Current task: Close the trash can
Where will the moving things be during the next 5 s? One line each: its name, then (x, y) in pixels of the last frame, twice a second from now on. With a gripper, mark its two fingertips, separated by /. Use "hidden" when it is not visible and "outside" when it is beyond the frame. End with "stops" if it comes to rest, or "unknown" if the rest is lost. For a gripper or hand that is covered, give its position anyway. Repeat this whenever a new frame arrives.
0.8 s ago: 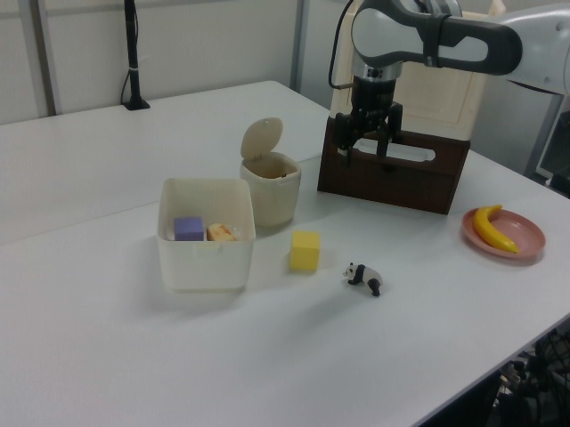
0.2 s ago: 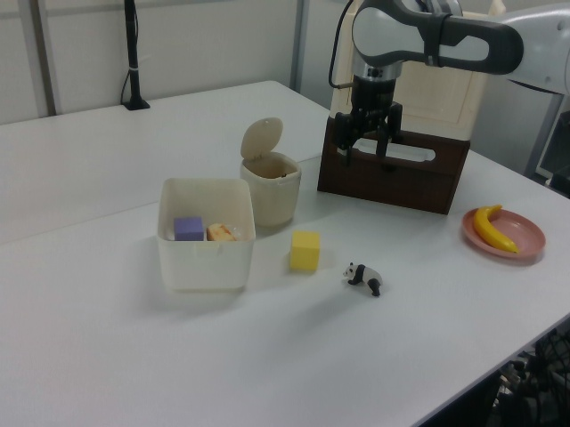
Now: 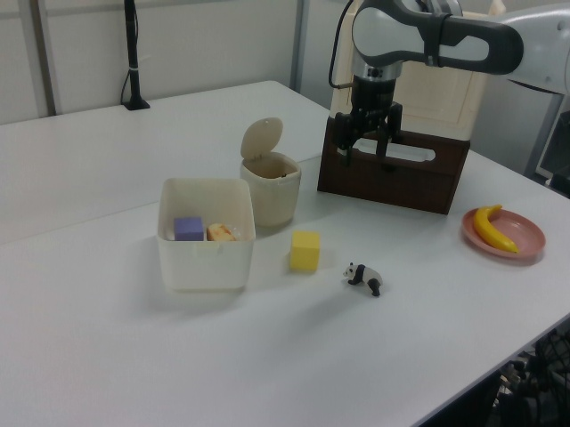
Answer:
cream trash can lid: (262, 139) (262, 139) (262, 139) (262, 139) (262, 139) (262, 139) (263, 139) (268, 151) (272, 164) stops
gripper: (379, 155)/(345, 164) (375, 158)/(342, 168) (370, 171)/(340, 182) (343, 160)/(319, 169) (302, 118)/(292, 120) (278, 100)/(271, 101) (265, 112)/(261, 112) (262, 138)/(261, 138) (268, 164)/(267, 164) (269, 165)/(266, 166) (314, 157)/(288, 166)

